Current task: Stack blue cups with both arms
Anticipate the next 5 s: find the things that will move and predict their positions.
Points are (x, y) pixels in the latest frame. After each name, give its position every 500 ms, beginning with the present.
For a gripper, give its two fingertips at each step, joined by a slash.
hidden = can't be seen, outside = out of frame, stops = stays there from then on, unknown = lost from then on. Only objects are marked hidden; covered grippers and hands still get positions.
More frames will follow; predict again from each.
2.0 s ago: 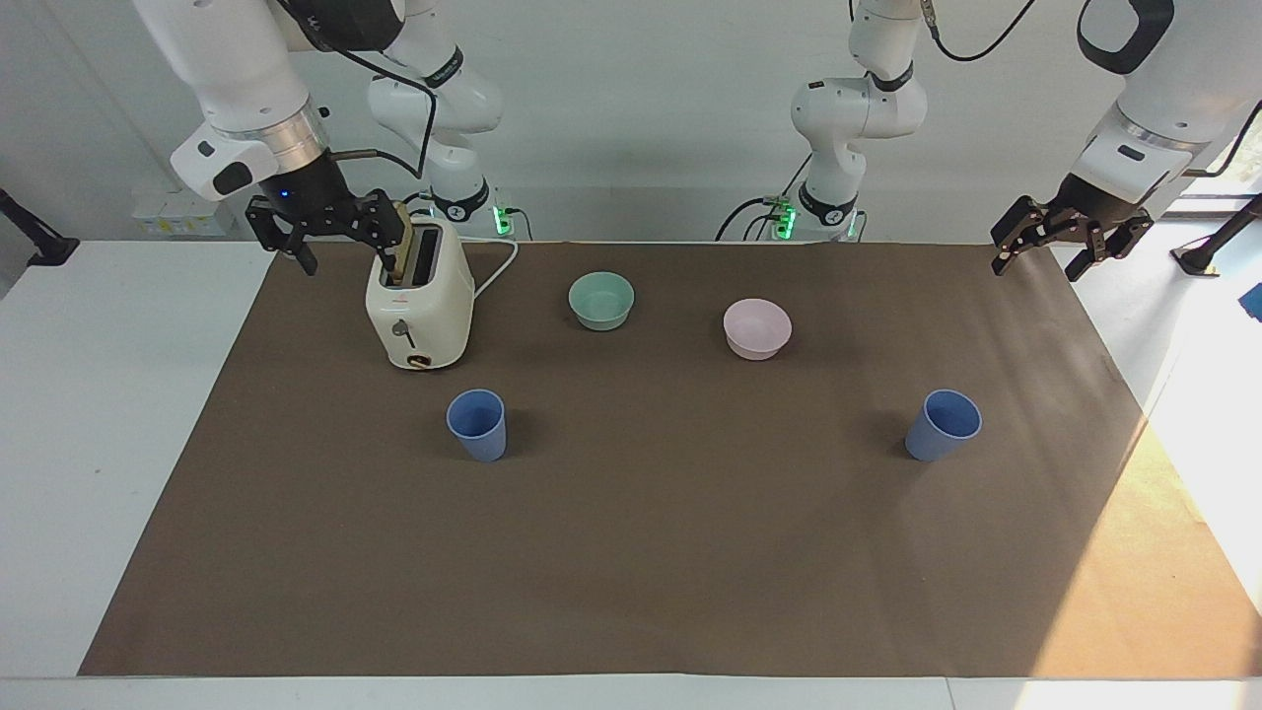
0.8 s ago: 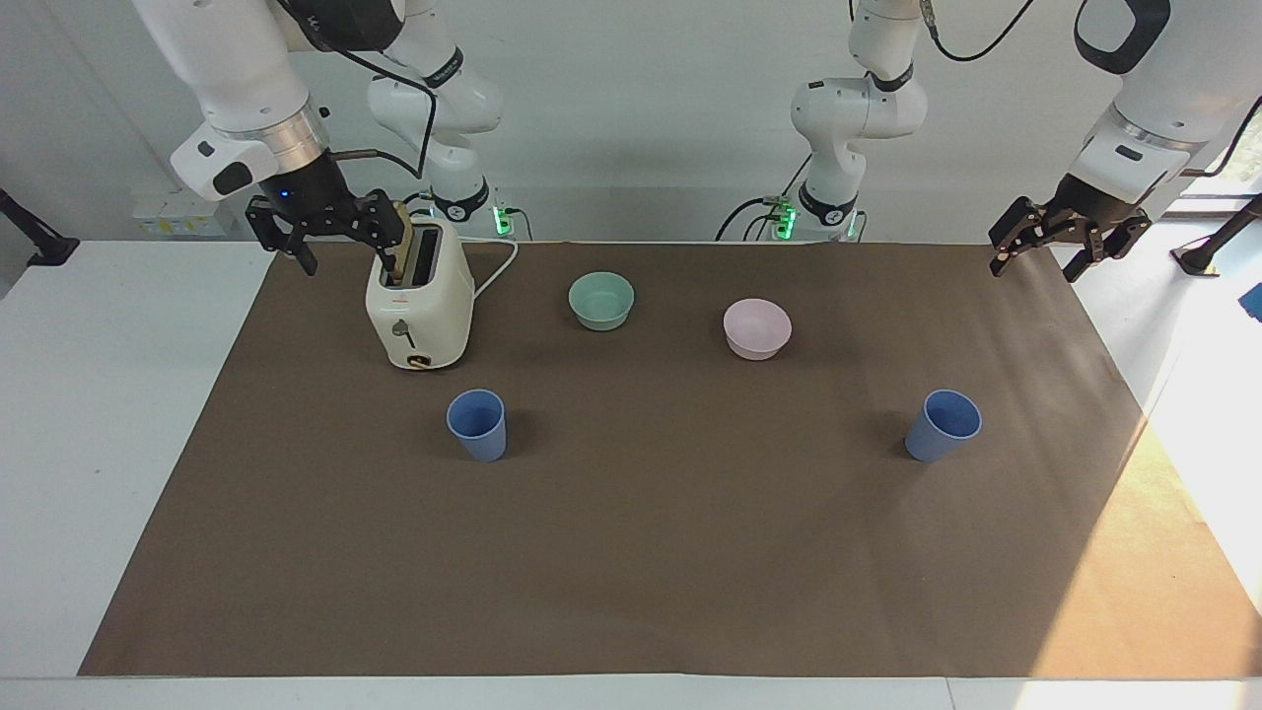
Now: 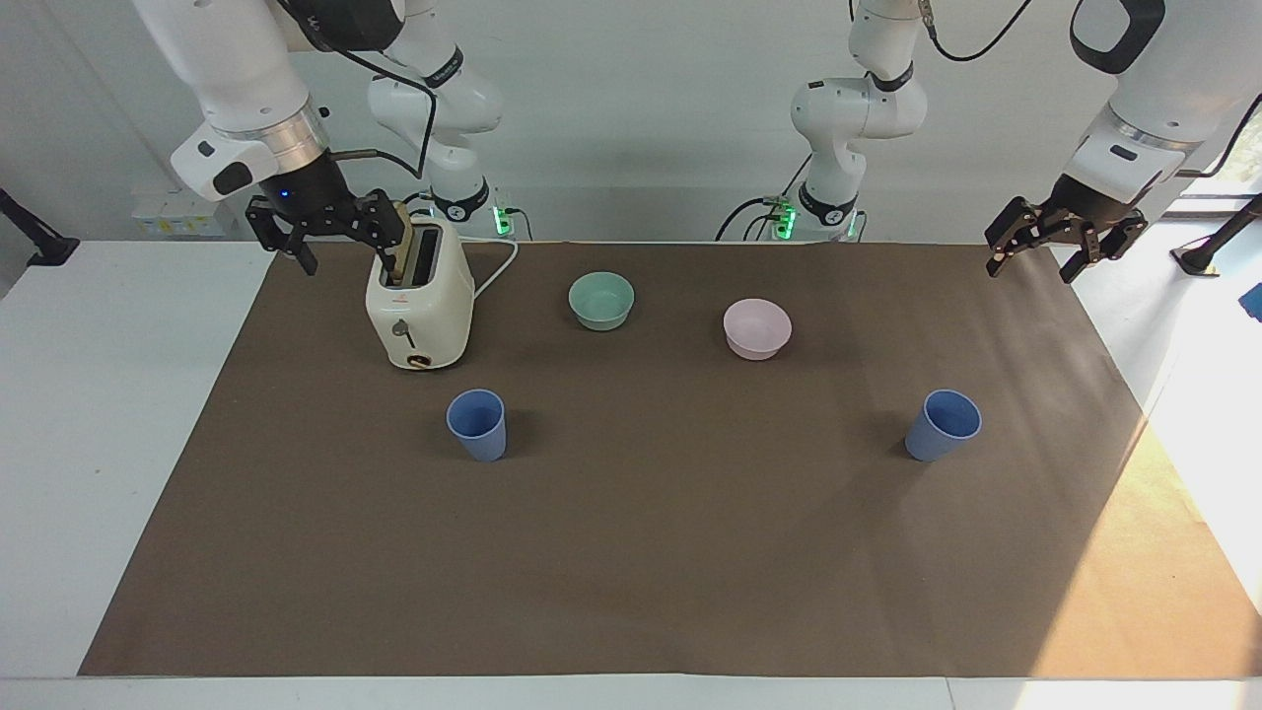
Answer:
blue cup: (943, 424) (943, 424) (943, 424) (943, 424) (943, 424) (943, 424) (943, 424) (943, 424) (939, 422) (922, 424) (809, 418)
robot's left gripper: (996, 273)/(1064, 277) (996, 273)/(1065, 278) (996, 273)/(1064, 278) (996, 275)/(1065, 280) (991, 289)/(1060, 294) (978, 338)/(1043, 342) (956, 396)/(1017, 399) (951, 414)/(1000, 417) (959, 420)/(969, 421) (948, 422)/(951, 422) (830, 415)/(833, 415)

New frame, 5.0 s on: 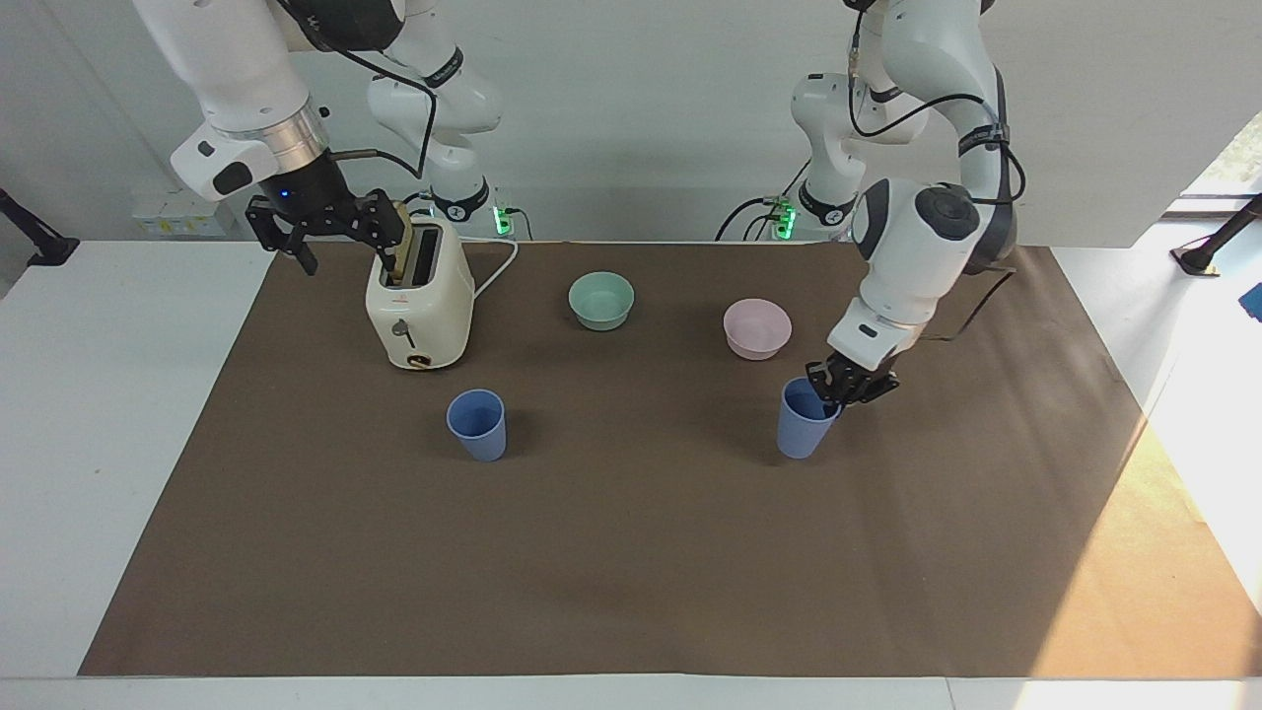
blue cup: (807, 418) (731, 413) (708, 416) stops
blue cup: (477, 424) (477, 424) (477, 424) (477, 424) (477, 424) (477, 424) (477, 424) (484, 427) (506, 411) (556, 391) (663, 373)
robot's left gripper: (829, 415)/(832, 415) (750, 412)/(752, 412) (718, 408)/(725, 407) (723, 408)/(774, 403) (841, 362)/(899, 362) (933, 347)/(994, 351) (1024, 300)/(1093, 303) (1046, 268)/(1117, 271) (1040, 266)/(1110, 269) stops
robot's right gripper: (315, 270)/(387, 267) (315, 270)/(387, 267) (315, 270)/(387, 267) (317, 279)/(389, 276) (371, 368)/(432, 364) (406, 413)/(463, 411) (426, 425)/(467, 423) (458, 425)/(461, 425) (479, 407)/(482, 407) (530, 382)/(533, 382) (632, 363)/(634, 364)

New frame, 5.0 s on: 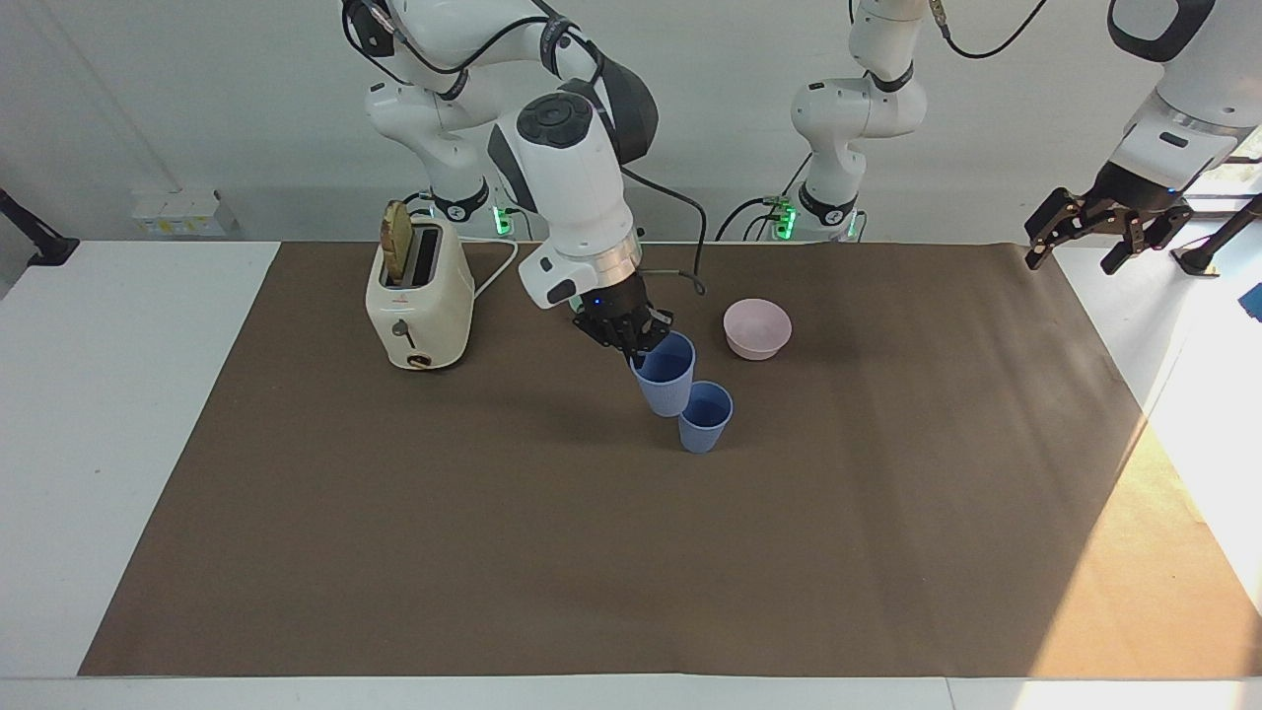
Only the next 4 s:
blue cup: (665, 373) (704, 385) (704, 385) (705, 389) (707, 407) stops
robot's right gripper: (632, 364)/(635, 364) (675, 376)/(678, 376) (676, 375)/(679, 376) (675, 376)/(678, 377) (655, 372)/(695, 379) (536, 363)/(598, 372) (402, 317)/(473, 318) (337, 304)/(408, 305) (365, 283)/(434, 281)

